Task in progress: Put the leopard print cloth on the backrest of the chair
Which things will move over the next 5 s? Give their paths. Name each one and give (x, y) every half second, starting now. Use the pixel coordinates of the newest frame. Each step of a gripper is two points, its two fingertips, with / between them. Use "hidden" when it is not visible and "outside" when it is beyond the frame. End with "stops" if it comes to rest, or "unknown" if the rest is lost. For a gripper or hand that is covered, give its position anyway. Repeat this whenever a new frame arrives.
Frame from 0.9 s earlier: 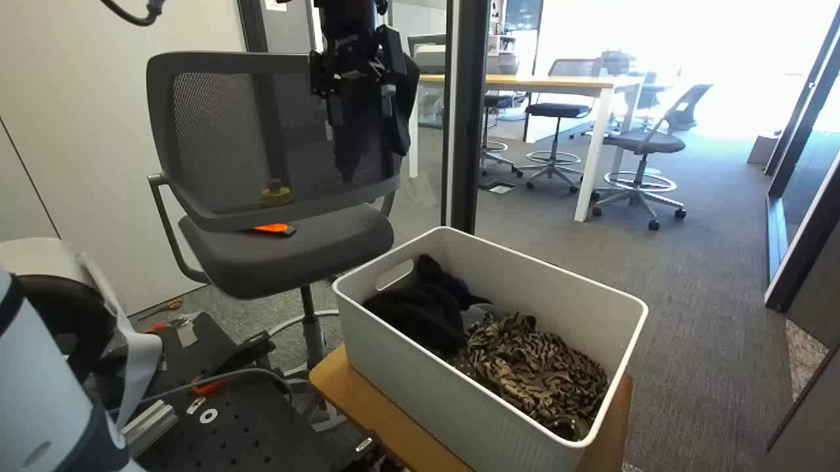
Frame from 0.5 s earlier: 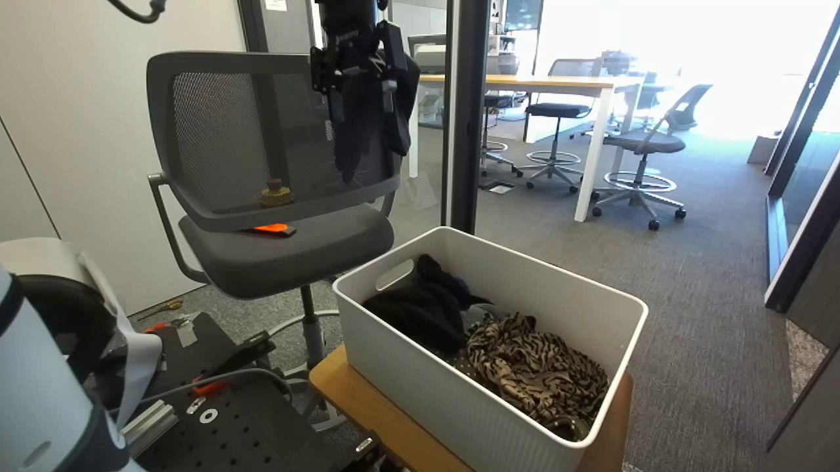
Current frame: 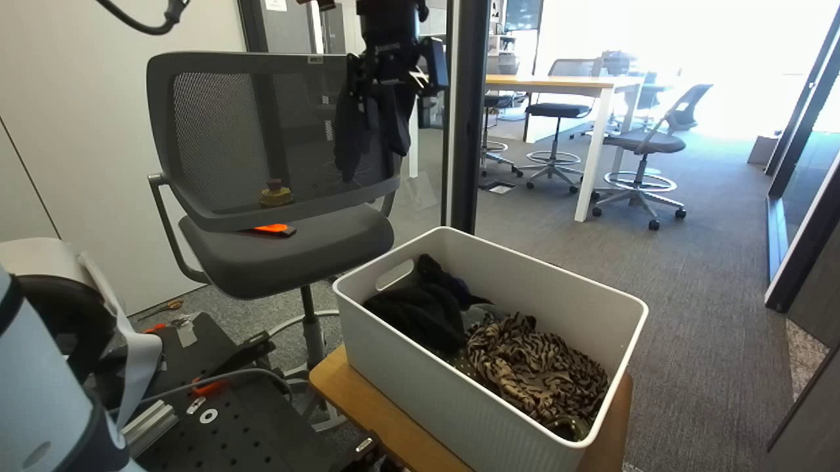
leopard print cloth: (534, 371) (534, 371) (534, 371) (534, 370) (534, 370) (534, 370) (534, 370) (531, 367) (517, 340) (493, 299) (410, 198)
gripper: (424, 127)/(375, 130) (504, 200)/(450, 184) (512, 299)/(472, 265) (562, 323)/(524, 289) (553, 339)/(511, 304) (545, 350)/(504, 314) (533, 354)/(504, 327) (503, 337)/(499, 331) (489, 289)/(488, 288) (462, 185)/(462, 184) (386, 76)/(385, 75)

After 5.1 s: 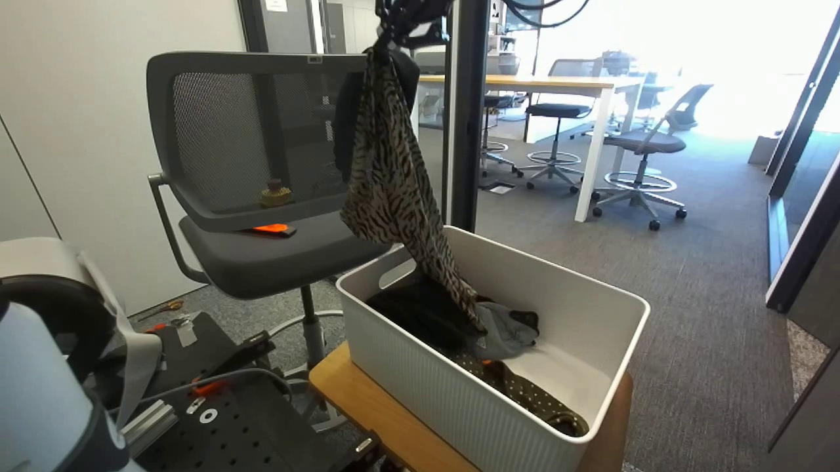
leopard print cloth: (398, 185) (324, 122) (262, 108) (242, 115) (233, 122) (235, 127) stops
gripper: (376, 61)/(375, 60) outside outside outside (251, 37)/(250, 36) (254, 66)/(251, 64) (269, 67)/(246, 50) (306, 33)/(269, 15) outside outside outside

